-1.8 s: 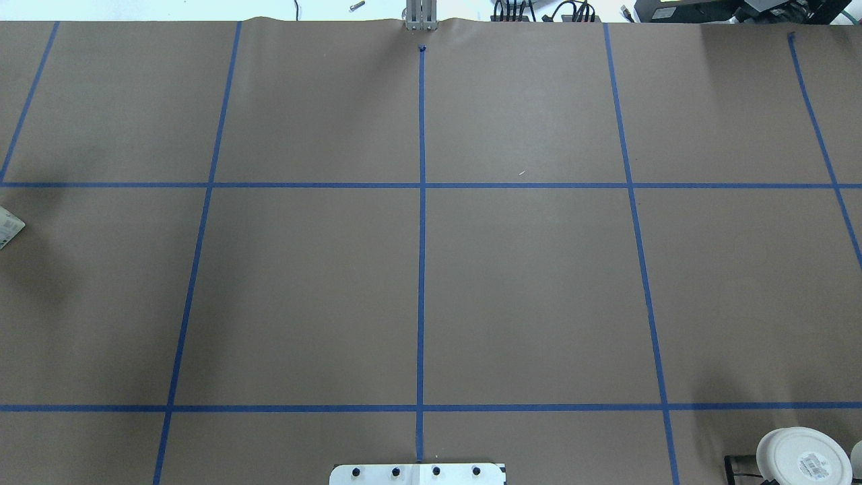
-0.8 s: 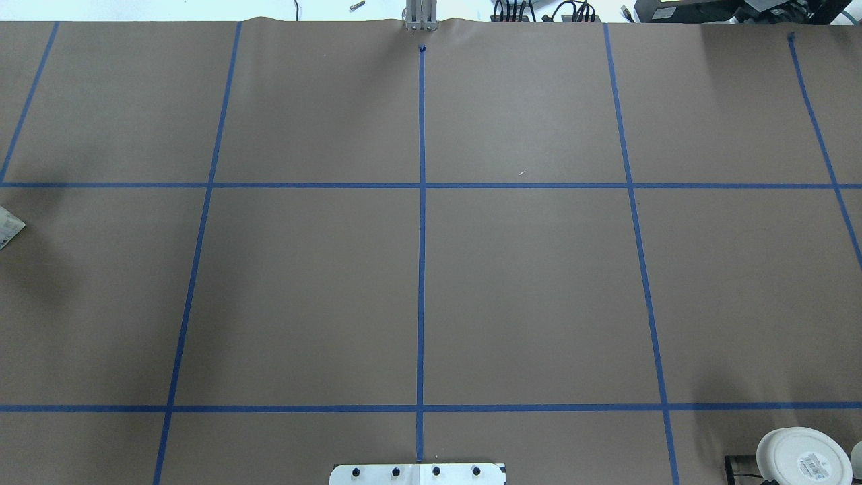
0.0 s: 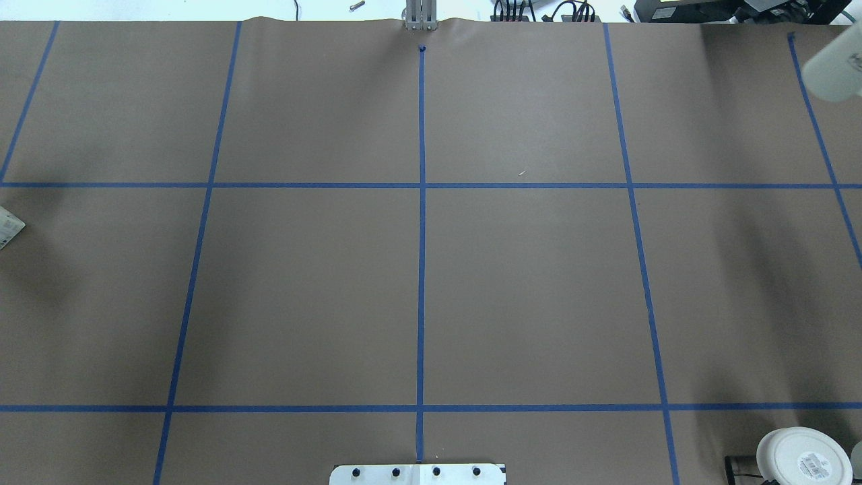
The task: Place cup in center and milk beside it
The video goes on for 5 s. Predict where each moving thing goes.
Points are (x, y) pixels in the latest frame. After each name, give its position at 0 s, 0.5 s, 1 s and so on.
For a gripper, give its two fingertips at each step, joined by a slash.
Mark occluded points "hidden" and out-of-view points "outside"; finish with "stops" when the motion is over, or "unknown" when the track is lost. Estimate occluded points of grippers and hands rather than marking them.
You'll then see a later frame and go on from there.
white mug: (839, 65) (626, 70) (492, 118) (457, 140) (446, 158) (444, 171) stops
robot's right gripper: outside (662, 57)/(664, 58) (520, 114)/(522, 115) (483, 136)/(485, 137) (471, 156)/(473, 157) (457, 164)/(471, 170) (458, 124)/(506, 146) (548, 103)/(602, 119) (657, 101)/(715, 105) (690, 109)/(747, 110) (690, 110)/(747, 111)

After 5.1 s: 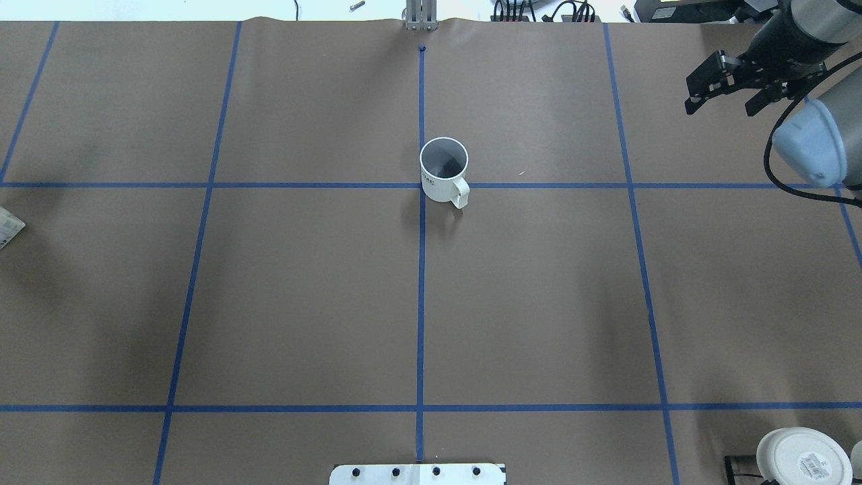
blue and white milk carton: (5, 225) (5, 225) (5, 225) (6, 222) (13, 184) (91, 158) (214, 147) (311, 148) (367, 166) (389, 172) (394, 175)
robot's left gripper: outside outside outside outside outside (20, 90)/(47, 95) (189, 103)/(217, 103) (298, 128)/(325, 126) (348, 142)/(374, 140) (368, 150)/(394, 147) (372, 156)/(398, 152)

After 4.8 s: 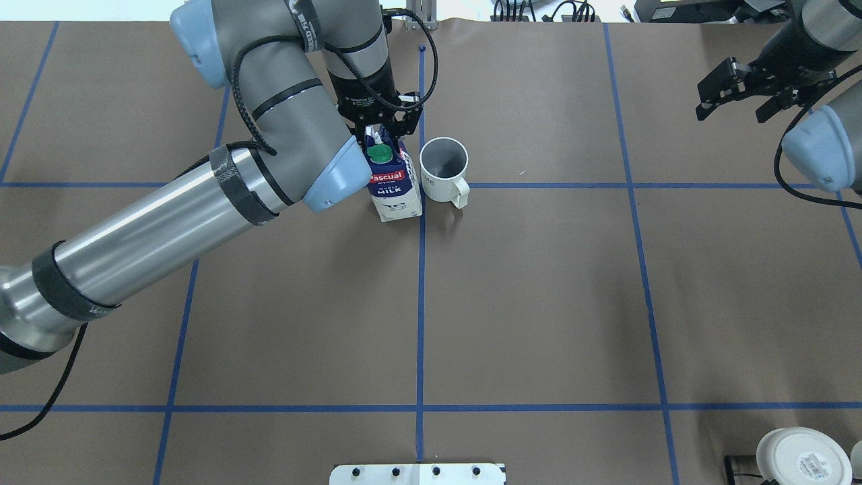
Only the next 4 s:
robot's left gripper: (371, 154)/(396, 150) (365, 153)/(412, 145) (347, 128)/(405, 117) (159, 87)/(221, 82) outside/(5, 112) outside outside outside outside
robot's right gripper: (701, 115)/(758, 117) (701, 116)/(758, 117) (706, 114)/(763, 116) (764, 122)/(821, 122) (823, 129)/outside outside outside outside outside

